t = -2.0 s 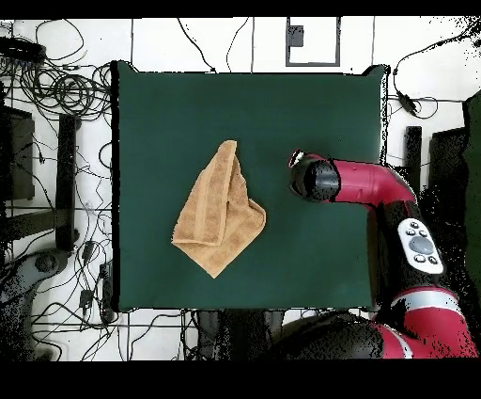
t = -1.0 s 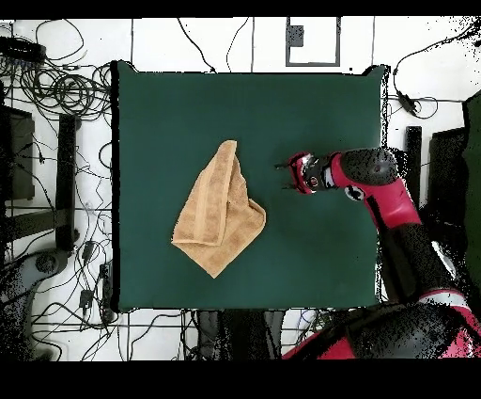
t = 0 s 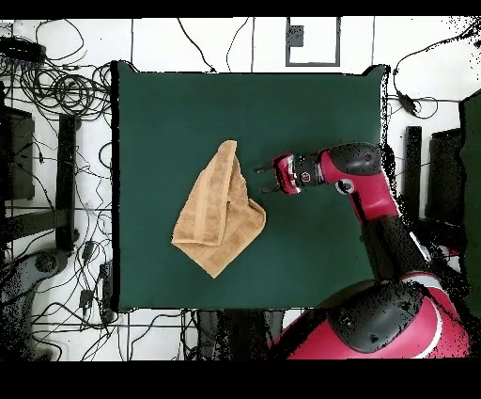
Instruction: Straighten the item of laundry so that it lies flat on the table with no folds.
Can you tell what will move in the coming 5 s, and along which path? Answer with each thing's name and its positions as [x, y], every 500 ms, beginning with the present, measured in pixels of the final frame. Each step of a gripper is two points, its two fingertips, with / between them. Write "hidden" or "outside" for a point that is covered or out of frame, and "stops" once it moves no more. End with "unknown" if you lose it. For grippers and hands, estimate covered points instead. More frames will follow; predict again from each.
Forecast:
orange towel: [219, 212] [219, 212] [219, 212] [219, 212] [219, 212] [219, 212] [219, 212] [219, 212] [219, 210] [234, 203] [247, 194]
gripper: [257, 173]/[261, 187] [261, 166]/[265, 181] [262, 162]/[267, 177] [259, 161]/[264, 175] [243, 170]/[248, 184] [236, 173]/[241, 187] [236, 176]/[242, 189] [233, 178]/[241, 190] [233, 178]/[242, 188] [242, 171]/[256, 176] [285, 133]/[299, 134]

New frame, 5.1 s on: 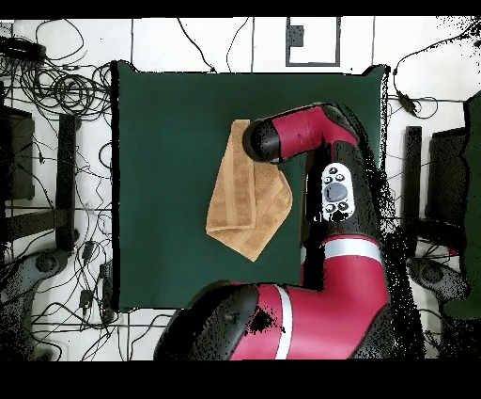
gripper: [291, 129]/[305, 131] [323, 118]/[337, 124] [327, 129]/[335, 140] [322, 129]/[327, 141] [302, 136]/[306, 149] [273, 154]/[278, 167] [269, 155]/[273, 168] [267, 155]/[271, 168] [266, 154]/[270, 168] [265, 155]/[269, 168] [254, 158]/[257, 171]

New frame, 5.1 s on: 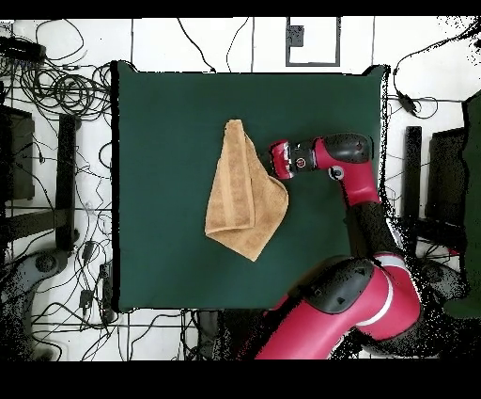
gripper: [251, 158]/[254, 171] [243, 158]/[247, 172] [241, 160]/[245, 174] [242, 164]/[247, 178] [242, 167]/[247, 181] [243, 169]/[248, 183] [257, 171]/[263, 184] [277, 167]/[284, 180] [289, 163]/[295, 176] [300, 168]/[307, 182] [302, 163]/[309, 177]

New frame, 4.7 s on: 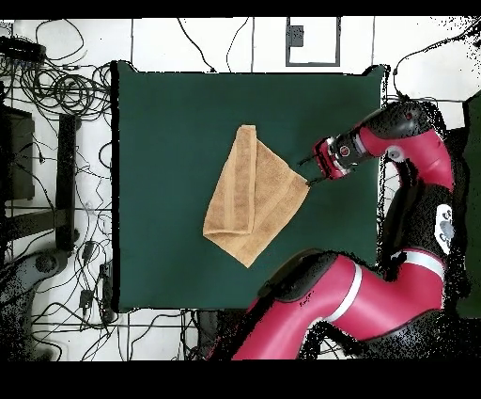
gripper: [303, 167]/[309, 181] [300, 161]/[306, 175] [287, 155]/[293, 168] [287, 138]/[292, 151] [290, 140]/[294, 153] [287, 142]/[291, 156] [283, 138]/[287, 153] [278, 135]/[282, 150] [267, 152]/[270, 167] [263, 169]/[266, 183] [272, 176]/[275, 190]

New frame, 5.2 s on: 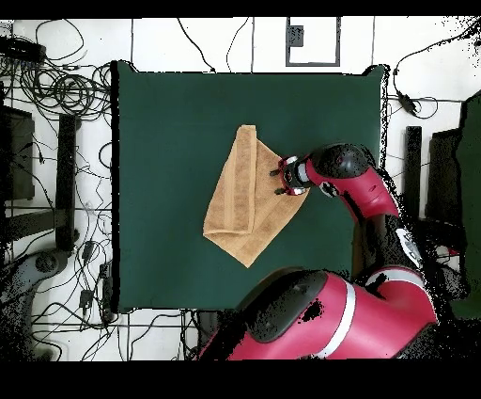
orange towel: [253, 197] [253, 196] [254, 195] [258, 192] [280, 171] [307, 143] [314, 136] [307, 141] stops
gripper: [274, 175]/[277, 189] [275, 173]/[279, 187] [276, 172]/[281, 185] [280, 169]/[288, 180] [302, 149]/[312, 158] [335, 115]/[347, 123] [346, 110]/[353, 122] [343, 126]/[345, 140] [342, 126]/[343, 140] [333, 124]/[334, 138] [329, 124]/[331, 138]

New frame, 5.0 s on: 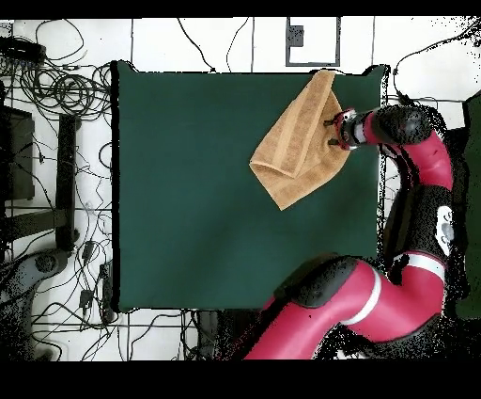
orange towel: [304, 142] [308, 138] [312, 134] [318, 130] stops
gripper: [328, 124]/[331, 138] [329, 117]/[339, 127] [333, 112]/[344, 121] [348, 110]/[358, 120] [359, 111]/[370, 121] [366, 110]/[377, 120] [368, 115]/[379, 126] [365, 120]/[376, 131] [359, 128]/[369, 139] [351, 134]/[361, 145] [348, 135]/[357, 146]

